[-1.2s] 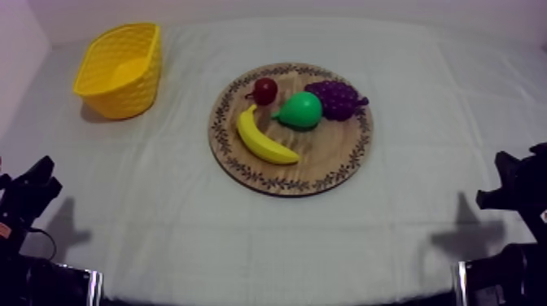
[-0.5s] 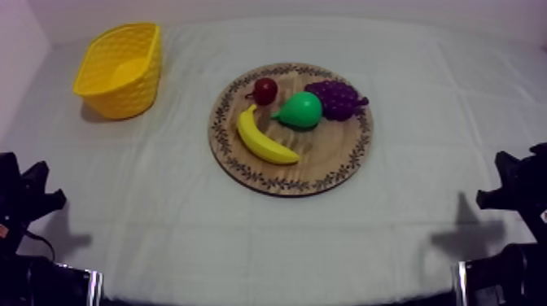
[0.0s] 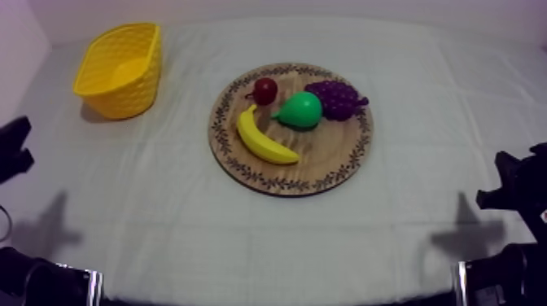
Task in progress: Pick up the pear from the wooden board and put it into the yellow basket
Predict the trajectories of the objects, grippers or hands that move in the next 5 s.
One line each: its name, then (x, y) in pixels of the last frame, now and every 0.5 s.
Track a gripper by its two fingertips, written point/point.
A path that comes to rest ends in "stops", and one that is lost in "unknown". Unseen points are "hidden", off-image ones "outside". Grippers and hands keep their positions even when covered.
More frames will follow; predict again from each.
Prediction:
robot's left gripper: (29, 128)/(30, 128) (25, 4)/(25, 4) (198, 21)/(199, 22) (257, 53)/(258, 54) (253, 78)/(260, 86) (235, 65)/(277, 109) (260, 89)/(296, 133) (278, 98)/(310, 136) (287, 100)/(305, 126) (246, 45)/(270, 67) outside

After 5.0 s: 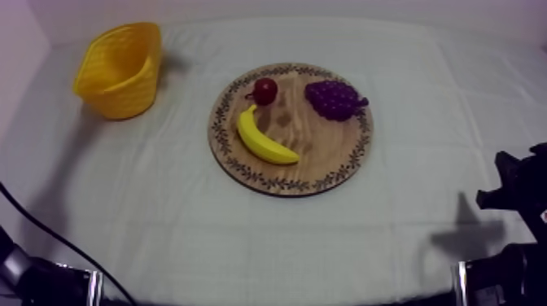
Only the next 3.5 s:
green toy pear: hidden (96, 15) (107, 50) (120, 70) (117, 77) (113, 84) stops
robot's left gripper: outside (78, 23)/(104, 25) (104, 54)/(129, 58) (104, 66)/(134, 71) (87, 58)/(95, 58) (50, 69)/(51, 69) (41, 137)/(41, 137) (40, 155)/(40, 155)

